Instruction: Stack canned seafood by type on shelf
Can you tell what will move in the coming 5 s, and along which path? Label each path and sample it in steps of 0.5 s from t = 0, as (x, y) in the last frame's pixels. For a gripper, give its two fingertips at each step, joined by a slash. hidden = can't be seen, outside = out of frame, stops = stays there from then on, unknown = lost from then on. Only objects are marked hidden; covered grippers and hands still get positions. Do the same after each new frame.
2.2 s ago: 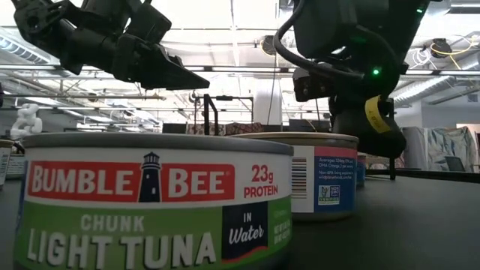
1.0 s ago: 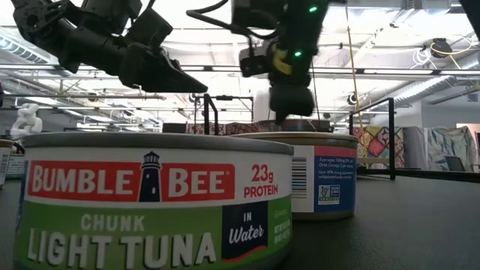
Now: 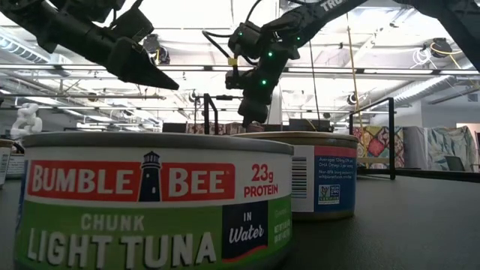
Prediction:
left gripper: (179, 87)/(175, 88) (179, 89)/(175, 89) (178, 90)/(175, 91) (178, 90)/(175, 91) (179, 86)/(176, 87) (192, 61)/(175, 72) (223, 42)/(195, 69) (266, 66)/(254, 101) (289, 104)/(280, 133) (290, 94)/(291, 123) (287, 118)/(287, 138)
right gripper: (245, 129)/(247, 132) (241, 140)/(245, 142) (241, 140)/(245, 142) (241, 138)/(245, 139) (251, 121)/(254, 121) (297, 99)/(301, 98) (350, 76)/(354, 75) (359, 43)/(364, 44) (346, 29)/(351, 32) (339, 30)/(343, 32) (339, 30)/(343, 32)

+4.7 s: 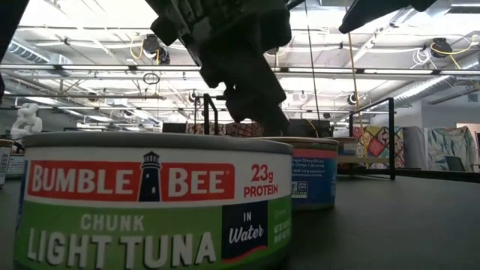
blue and pink seafood can: (286, 174) (286, 174) (284, 174) (280, 174) (272, 155) (278, 85) (274, 97) (269, 110) (258, 123) (253, 131) (252, 137)
left gripper: (285, 100)/(289, 129) (288, 130)/(286, 144) (285, 149)/(280, 154) (273, 151)/(270, 155) (266, 129)/(263, 138) (263, 64)/(258, 81) (261, 83)/(257, 94) (260, 102)/(257, 107) (252, 113)/(248, 115) (249, 121)/(246, 123) (247, 127)/(244, 128)

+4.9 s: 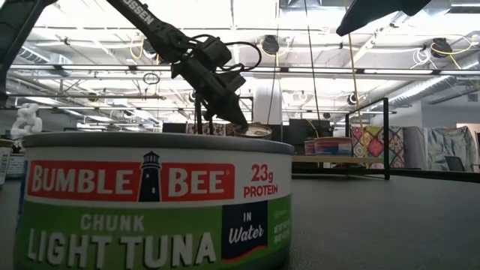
blue and pink seafood can: (252, 135) (250, 144) (250, 144) (250, 144) (248, 144) (243, 144) (240, 144) stops
left gripper: (247, 127)/(244, 127) (247, 128)/(243, 128) (261, 118)/(257, 120) (271, 124)/(267, 124) (268, 134)/(263, 133) (259, 139)/(255, 138) (253, 137)/(249, 135) (224, 122)/(220, 121) (178, 100)/(175, 99) (134, 90)/(134, 89) (111, 121)/(118, 119)
right gripper: (336, 32)/(341, 35) (336, 32)/(341, 35) (336, 32)/(340, 35) (334, 34)/(338, 37) (331, 37)/(335, 40) (329, 40)/(333, 43) (328, 40)/(332, 42) (320, 39)/(325, 42) (310, 40)/(314, 42) (305, 47)/(309, 49) (311, 72)/(315, 73)

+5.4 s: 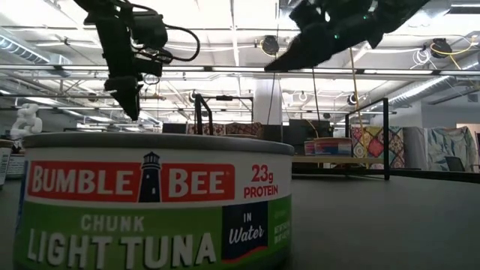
blue and pink seafood can: hidden hidden hidden hidden hidden hidden hidden (199, 85) (240, 106) (243, 121) (240, 129)
left gripper: (133, 121)/(137, 119) (109, 153)/(120, 151) (109, 156)/(119, 154) (101, 160)/(109, 159) (111, 156)/(115, 155) (138, 127)/(140, 126) (165, 97)/(164, 97) (195, 78)/(192, 78) (237, 100)/(233, 101) (241, 114)/(237, 115) (237, 122)/(234, 122)
right gripper: (264, 69)/(269, 70) (277, 73)/(281, 76) (279, 72)/(282, 75) (278, 65)/(281, 70) (281, 50)/(283, 54) (282, 53)/(284, 57) (283, 56)/(285, 59) (285, 61)/(287, 64) (292, 74)/(294, 78) (297, 74)/(299, 77) (299, 73)/(301, 75)

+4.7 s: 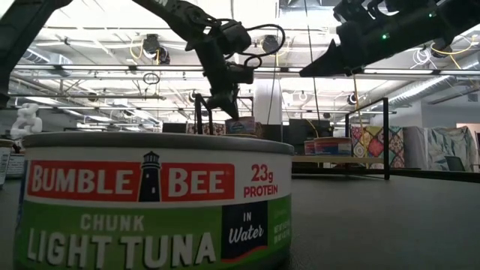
left gripper: (239, 119)/(235, 119) (236, 124)/(233, 124) (237, 124)/(234, 124) (237, 124)/(234, 124) (237, 123)/(233, 123) (239, 121)/(235, 121) (219, 76)/(215, 75) (162, 55)/(172, 53) (129, 75)/(145, 72) (118, 110)/(132, 107) (107, 144)/(118, 142)

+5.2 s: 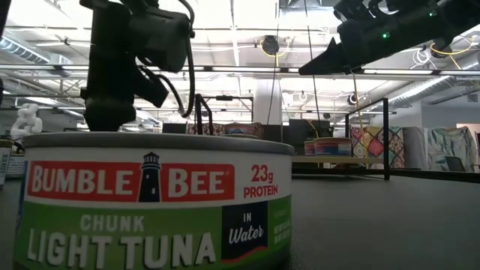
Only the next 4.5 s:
blue and pink seafood can: hidden hidden hidden hidden hidden (201, 74) (248, 72) (244, 103) (240, 117) (238, 119)
left gripper: (103, 158)/(113, 156) (101, 164)/(110, 161) (96, 157)/(103, 156) (102, 143)/(107, 142) (149, 95)/(149, 94) (200, 58)/(197, 58) (245, 59)/(242, 59) (243, 92)/(239, 91) (240, 107)/(237, 106) (237, 110)/(234, 109)
right gripper: (299, 70)/(301, 73) (299, 72)/(301, 75) (299, 72)/(301, 75) (300, 71)/(302, 74) (305, 67)/(308, 70) (316, 61)/(319, 64) (326, 57)/(329, 60) (329, 64)/(332, 66) (331, 67)/(333, 70) (331, 67)/(334, 70)

